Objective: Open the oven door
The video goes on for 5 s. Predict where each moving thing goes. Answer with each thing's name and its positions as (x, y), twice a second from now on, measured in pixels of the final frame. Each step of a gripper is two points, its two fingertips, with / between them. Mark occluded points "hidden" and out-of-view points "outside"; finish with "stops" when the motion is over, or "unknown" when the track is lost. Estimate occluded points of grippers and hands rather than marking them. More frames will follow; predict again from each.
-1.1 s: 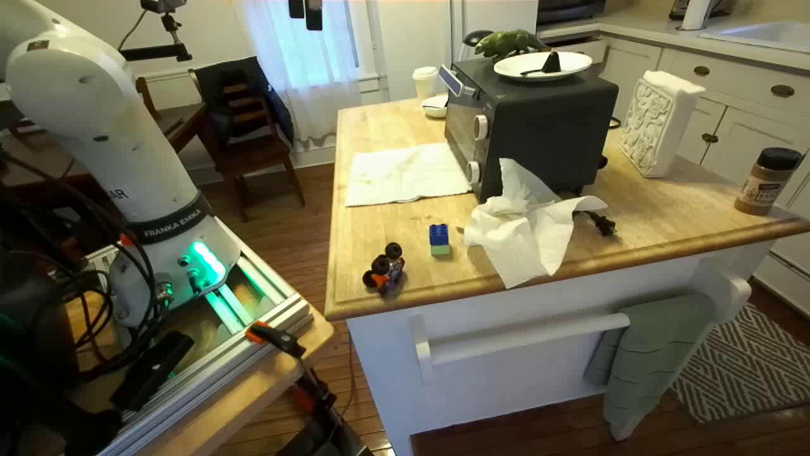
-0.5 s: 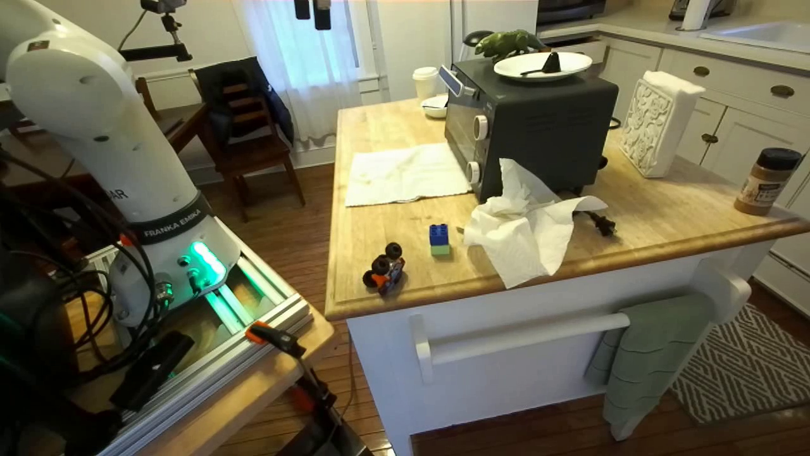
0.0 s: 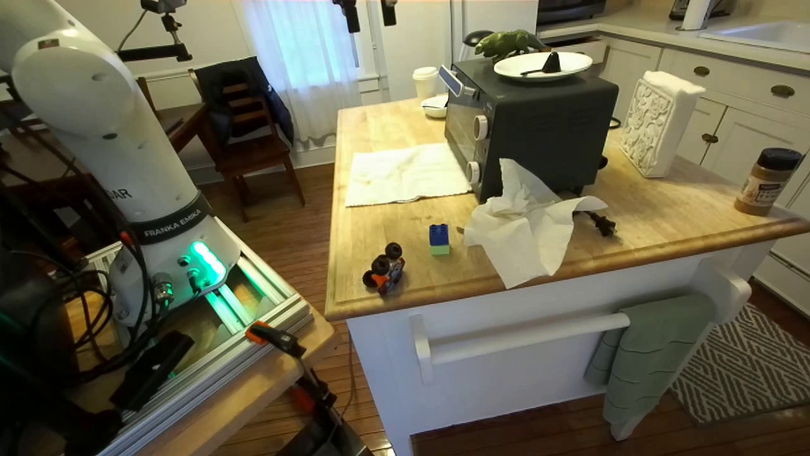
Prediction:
gripper: (389, 25)/(357, 32) (439, 21)/(398, 37) (445, 25)/(404, 41) (445, 25)/(405, 41) (446, 49)/(407, 63) (450, 69)/(413, 82) (449, 72)/(412, 84) (449, 70)/(412, 83) (455, 70)/(419, 85) (450, 80)/(413, 92) (432, 87)/(396, 92)

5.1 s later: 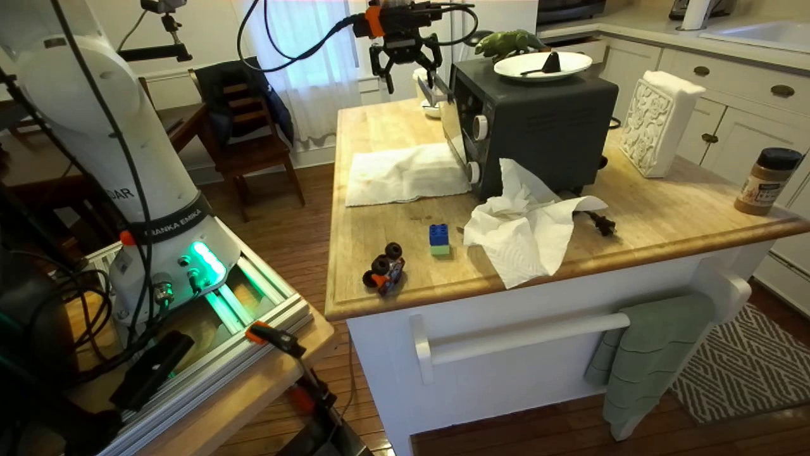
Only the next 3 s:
toaster oven glass door: (448, 122) (438, 132) (428, 143) (419, 154) stops
gripper: (430, 88)/(394, 93) (414, 101)/(380, 100) (397, 111)/(364, 106) (386, 118)/(353, 111) (384, 111)/(354, 102) (385, 94)/(365, 84) (390, 66)/(380, 59)

